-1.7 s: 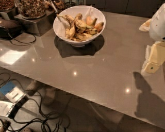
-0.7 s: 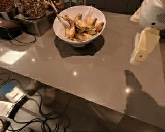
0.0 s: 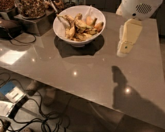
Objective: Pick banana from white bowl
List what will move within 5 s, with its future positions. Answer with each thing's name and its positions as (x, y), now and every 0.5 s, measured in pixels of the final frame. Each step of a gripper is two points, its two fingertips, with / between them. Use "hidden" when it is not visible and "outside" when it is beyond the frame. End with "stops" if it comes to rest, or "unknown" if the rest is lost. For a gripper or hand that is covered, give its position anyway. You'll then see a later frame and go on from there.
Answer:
robot gripper: (120, 55)/(117, 13) (107, 45)/(107, 7) (95, 38)/(99, 4) (85, 31)/(92, 2) (74, 25)/(84, 0) (71, 23)/(84, 0) (68, 21)/(84, 0) (67, 21)/(88, 2) (65, 22)/(87, 5) (66, 24)/(84, 9) (67, 25)/(82, 14)

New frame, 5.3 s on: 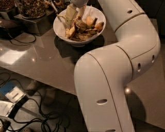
robot gripper: (68, 26)/(80, 17) (69, 27)/(81, 18) (70, 28)/(82, 18) (70, 27)/(82, 18) (70, 27)/(82, 18) (71, 27)/(82, 18) (70, 27)/(81, 18) (70, 27)/(81, 18) (71, 26)/(85, 17) (73, 25)/(91, 14) (75, 24)/(96, 12)

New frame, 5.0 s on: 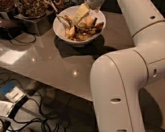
spotted yellow banana: (82, 23) (82, 23) (82, 23) (82, 23) (82, 23) (82, 23) (82, 23) (83, 22) (83, 21) (84, 19) (84, 17)
robot gripper: (75, 24)/(96, 12) (73, 25)/(93, 13) (71, 26)/(90, 14) (73, 29)/(86, 19) (73, 30)/(85, 21) (74, 30)/(84, 22) (76, 29)/(82, 23) (77, 28)/(83, 22) (77, 27)/(83, 21) (78, 25)/(83, 19) (78, 23)/(84, 18)

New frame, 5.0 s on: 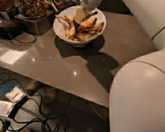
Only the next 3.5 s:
spotted yellow banana: (84, 17) (84, 13) (84, 11) (84, 11) (84, 13) (85, 15) (85, 16) (83, 21)
robot gripper: (78, 23)/(84, 18) (77, 19)/(83, 14) (77, 17)/(83, 12) (78, 18)/(84, 12) (78, 19)/(84, 13) (78, 21)/(83, 15) (78, 22)/(84, 16) (75, 28)/(81, 21)

